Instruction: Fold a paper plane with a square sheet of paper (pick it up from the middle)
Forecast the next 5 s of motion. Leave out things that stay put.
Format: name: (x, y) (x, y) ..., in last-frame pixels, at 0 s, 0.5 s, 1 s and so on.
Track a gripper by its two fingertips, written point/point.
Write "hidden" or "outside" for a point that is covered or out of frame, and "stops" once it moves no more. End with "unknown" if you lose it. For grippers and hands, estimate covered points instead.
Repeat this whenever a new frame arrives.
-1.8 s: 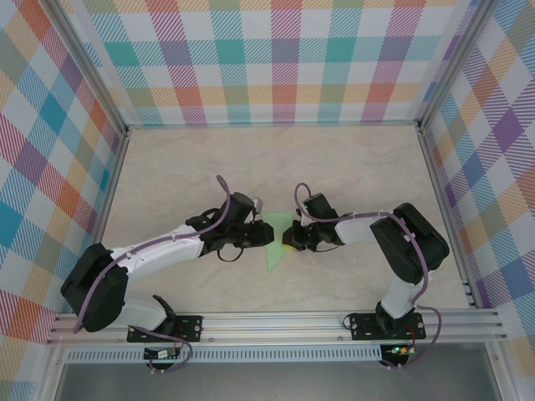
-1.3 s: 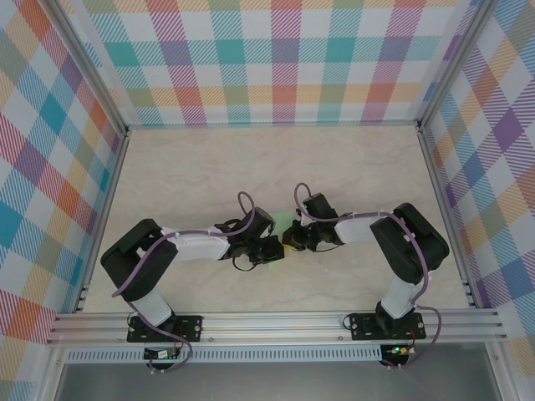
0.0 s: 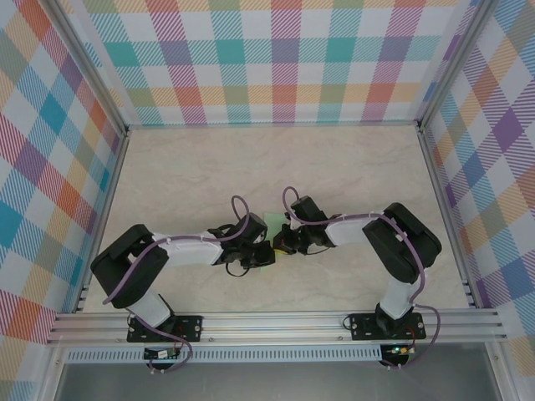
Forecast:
robot's left gripper: (271, 261)/(273, 260) (272, 258)/(276, 257) (270, 263)/(273, 263) (262, 268)/(265, 267) (252, 274)/(256, 272) (265, 260)/(272, 257) (265, 262)/(271, 260) (261, 266)/(266, 264) stops
robot's right gripper: (273, 248)/(273, 248) (273, 248)/(273, 248) (274, 248)/(274, 248) (274, 248)/(274, 248) (274, 248)/(274, 248) (274, 248)/(274, 248) (274, 248)/(274, 248) (275, 246)/(276, 246) (268, 256)/(268, 256) (272, 256)/(272, 256) (287, 245)/(288, 245)

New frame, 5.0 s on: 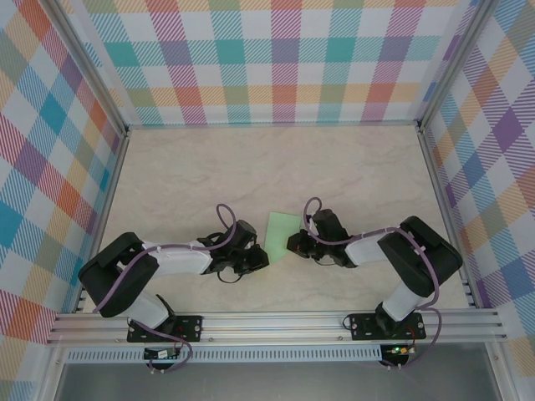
robot's left gripper: (263, 265)/(267, 264) (263, 265)/(267, 264) (264, 265)/(267, 264) (265, 259)/(269, 257) (279, 253)/(282, 251) (280, 252)/(280, 252) (277, 256)/(277, 256) (278, 258)/(278, 258) (265, 266)/(265, 266) (256, 266)/(256, 266) (270, 245)/(271, 244)
robot's right gripper: (287, 245)/(287, 245) (298, 235)/(299, 236) (276, 246)/(277, 247) (280, 249)/(280, 250) (281, 249)/(281, 249) (281, 248)/(281, 248) (281, 248)/(281, 248) (281, 248)/(281, 249) (281, 248)/(281, 248) (281, 247)/(283, 248) (296, 233)/(304, 238)

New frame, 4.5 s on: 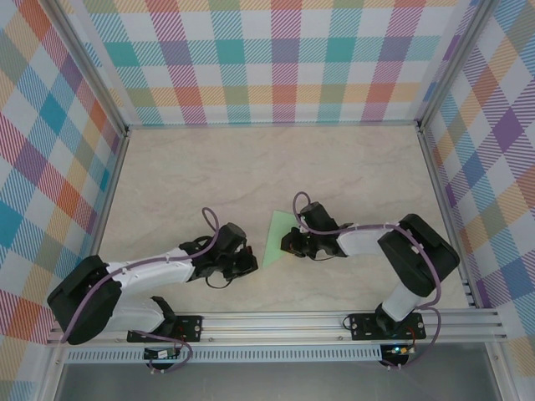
robot's left gripper: (256, 267)/(256, 267) (271, 245)/(271, 244) (268, 246)/(269, 246) (267, 247)/(269, 247) (259, 240)/(272, 238) (264, 250)/(281, 255) (265, 252)/(279, 258) (268, 253)/(276, 256) (271, 255)/(272, 255) (275, 255)/(275, 255) (274, 255)/(277, 256)
robot's right gripper: (281, 247)/(283, 248) (296, 233)/(304, 238) (292, 239)/(300, 245) (287, 235)/(295, 241) (284, 227)/(291, 232) (281, 224)/(288, 228) (281, 225)/(288, 229) (281, 225)/(288, 229) (281, 225)/(289, 230) (295, 217)/(304, 223) (287, 222)/(296, 229)

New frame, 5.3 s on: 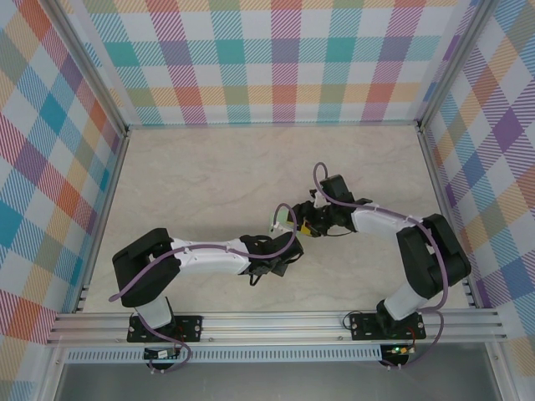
robot's right gripper: (287, 221)/(297, 228) (283, 220)/(292, 227) (284, 225)/(289, 229) (284, 226)/(289, 229) (285, 227)/(290, 231) (293, 221)/(302, 227) (301, 234)/(309, 239) (291, 239)/(296, 242) (285, 237)/(290, 240) (277, 232)/(279, 233) (275, 232)/(277, 234)

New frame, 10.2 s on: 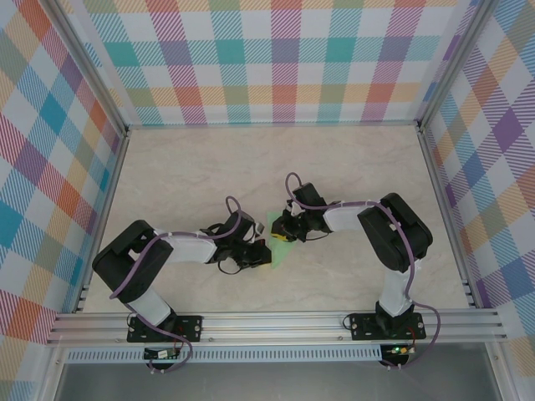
robot's left gripper: (271, 262)/(272, 262) (274, 264)/(275, 264) (273, 265)/(274, 265) (272, 253)/(274, 253) (280, 250)/(282, 249) (281, 257)/(283, 256) (280, 262)/(282, 261) (276, 274)/(278, 273) (259, 257)/(261, 256) (260, 254)/(262, 253) (274, 254)/(274, 254)

